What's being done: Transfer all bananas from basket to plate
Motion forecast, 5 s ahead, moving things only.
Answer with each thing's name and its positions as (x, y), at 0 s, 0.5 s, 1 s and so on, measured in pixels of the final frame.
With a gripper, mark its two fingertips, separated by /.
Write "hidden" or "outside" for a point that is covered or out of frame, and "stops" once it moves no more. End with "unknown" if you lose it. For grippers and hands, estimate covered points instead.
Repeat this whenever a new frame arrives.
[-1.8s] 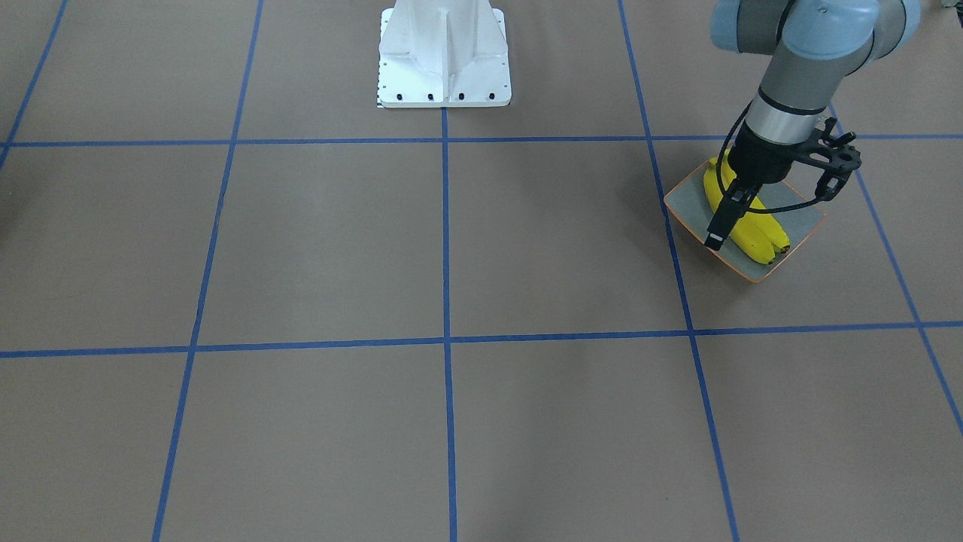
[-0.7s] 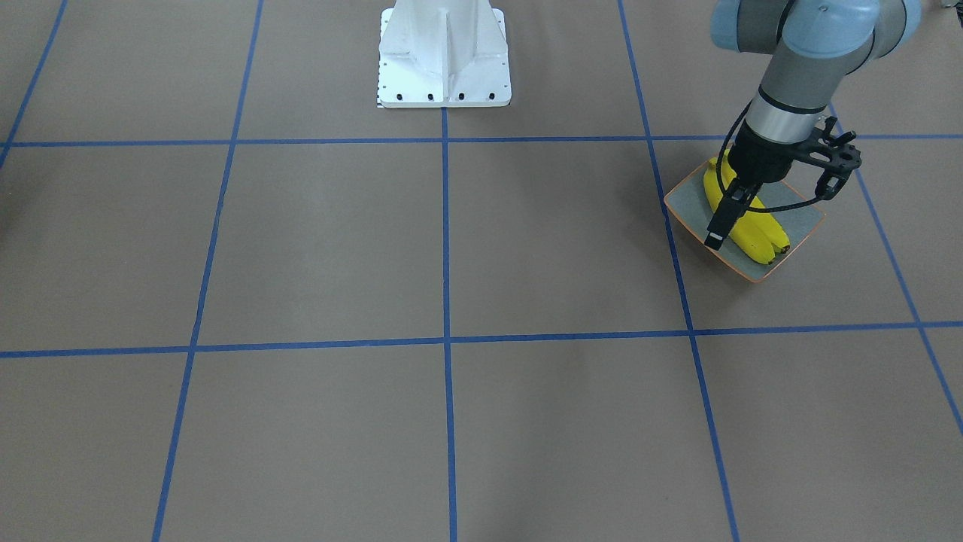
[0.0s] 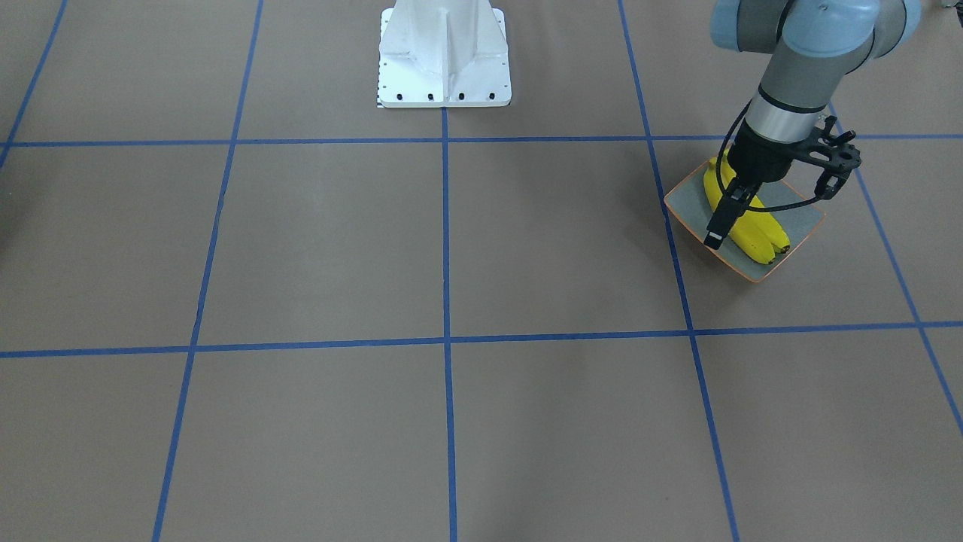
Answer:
curved yellow banana: hidden hidden hidden hidden hidden (310, 247) (362, 218) (395, 196) (405, 183) (415, 171) (416, 169)
robot's left gripper: (732, 215)/(710, 247) (726, 217)/(703, 248) (711, 221)/(686, 251) (647, 212)/(615, 236) (535, 170)/(493, 179) (481, 140)/(436, 137) (467, 133)/(421, 122) (452, 136)/(406, 122) (444, 140)/(397, 126) stops
robot's right gripper: outside outside outside (89, 306)/(60, 311) (235, 286)/(209, 287) (338, 255)/(314, 254) (392, 226)/(368, 225) (415, 202)/(391, 201) (424, 189)/(400, 188) (431, 174)/(407, 174) (434, 169)/(410, 170)

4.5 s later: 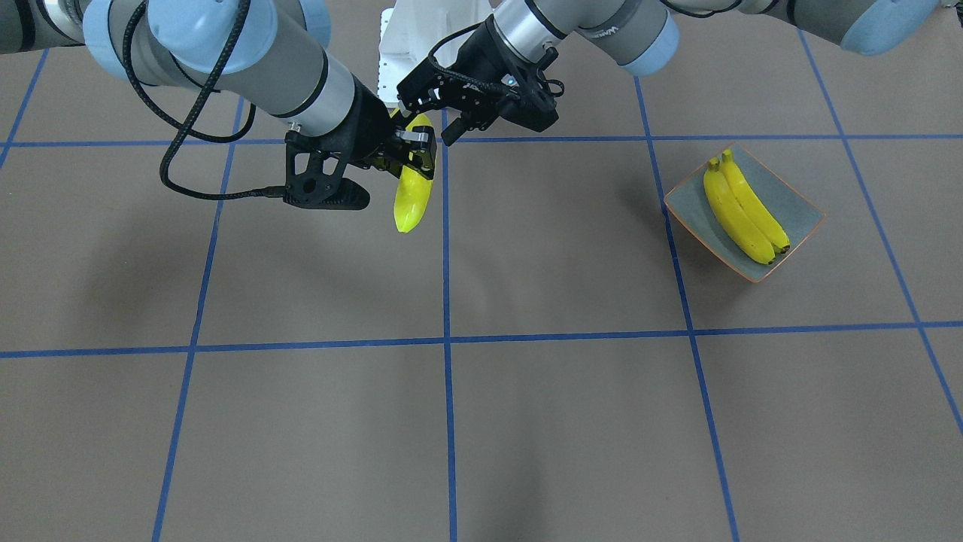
curved yellow banana: (415, 170) (416, 169) (416, 167) (417, 166) (424, 166) (501, 174) (587, 184) (660, 189) (708, 189) (734, 196) (734, 204)
robot's left gripper: (441, 142)/(395, 129) (437, 141)/(391, 128) (420, 142)/(399, 136) (419, 140)/(399, 134) (424, 142)/(405, 137) (489, 147)/(473, 145) (579, 177)/(570, 180) (646, 179)/(642, 184) (700, 176)/(697, 183) (718, 190)/(716, 197) (718, 203)/(716, 210)
robot's right gripper: (431, 173)/(407, 174) (434, 169)/(410, 170) (433, 166)/(409, 167) (438, 165)/(396, 168) (430, 166)/(372, 171) (373, 196)/(316, 197) (332, 234)/(275, 235) (317, 249)/(259, 249) (312, 257)/(254, 256) stops

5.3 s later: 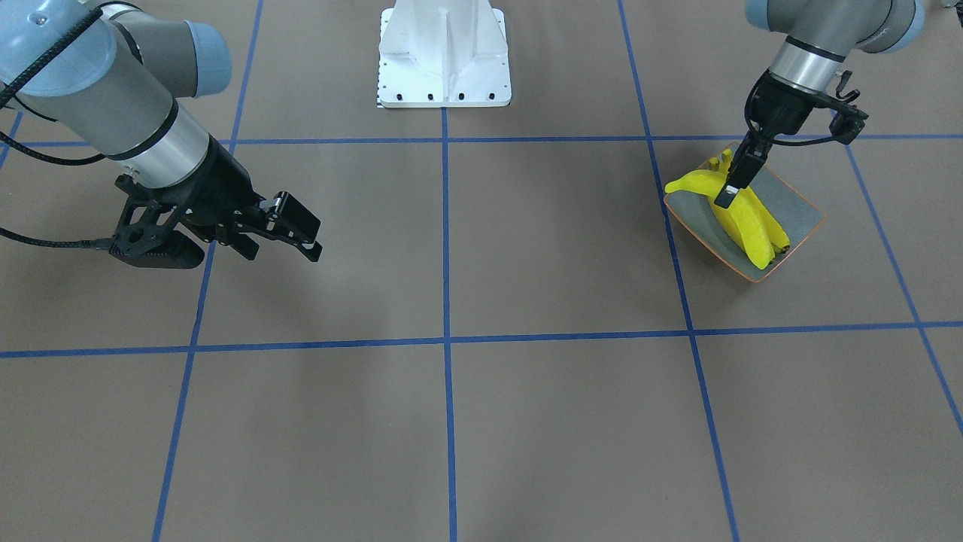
curved yellow banana: (734, 209) (755, 204) (772, 200) (781, 200) (785, 208) (784, 226) (783, 244) stops
robot's left gripper: (721, 200)/(719, 207) (744, 196)/(743, 204) (756, 194)/(756, 203) (760, 195)/(760, 204) (772, 193)/(773, 203) (771, 192)/(773, 203) (774, 181)/(779, 203) (776, 178)/(783, 201) (754, 182)/(758, 206) (697, 197)/(695, 225) (645, 201)/(636, 233)
robot's right gripper: (317, 257)/(259, 256) (320, 257)/(261, 256) (322, 256)/(264, 255) (323, 256)/(265, 255) (324, 254)/(266, 254) (324, 254)/(266, 253) (322, 253)/(264, 252) (320, 252)/(262, 252) (307, 247)/(250, 247) (238, 260)/(179, 263) (83, 269)/(17, 274)

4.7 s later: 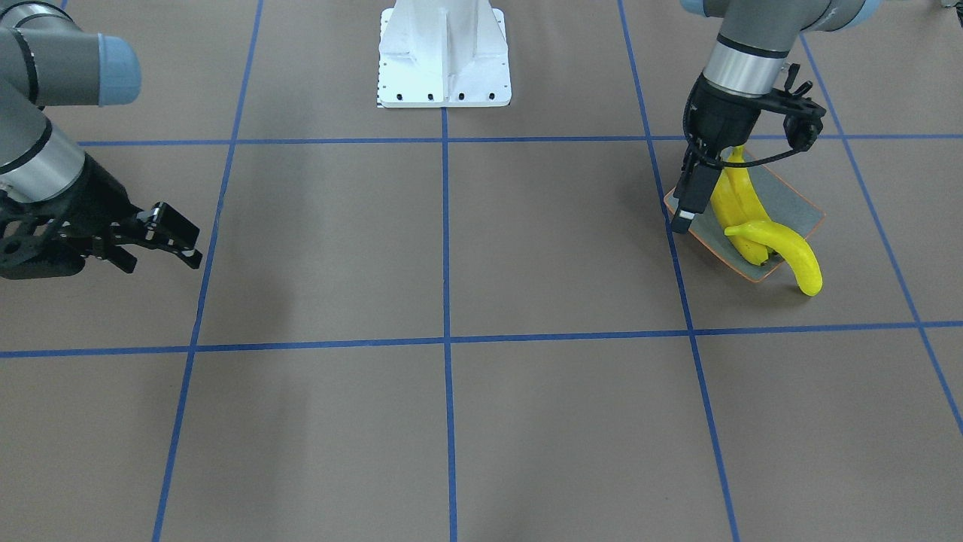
robot's left gripper: (680, 201)/(677, 232) (637, 199)/(627, 231) (632, 200)/(621, 232) (630, 200)/(619, 232) (624, 199)/(611, 230) stops
robot's right gripper: (201, 265)/(141, 269) (27, 270)/outside outside outside outside outside outside outside outside outside outside

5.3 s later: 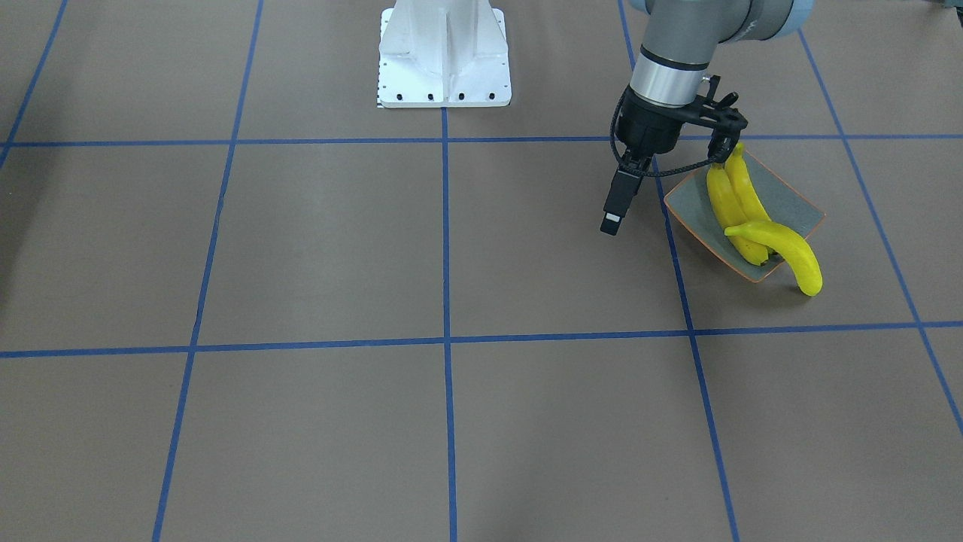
yellow banana with dark tip: hidden hidden (17, 380) (219, 329) (328, 281) (363, 244) (389, 208) (415, 173) (424, 161) stops
robot's left gripper: (623, 202)/(607, 233) (624, 203)/(606, 232) (619, 206)/(597, 233) (584, 215)/(558, 233) (531, 197)/(501, 204) (503, 199)/(467, 197) (470, 185)/(431, 179) (458, 185)/(417, 178) (453, 186)/(411, 180) (446, 186)/(407, 180) (433, 187)/(410, 183)
robot's right gripper: outside outside (12, 334)/outside (230, 301)/(202, 316) (340, 258)/(316, 271) (388, 189)/(366, 204) (411, 159)/(391, 175) (419, 144)/(398, 161) (424, 132)/(403, 149) stops

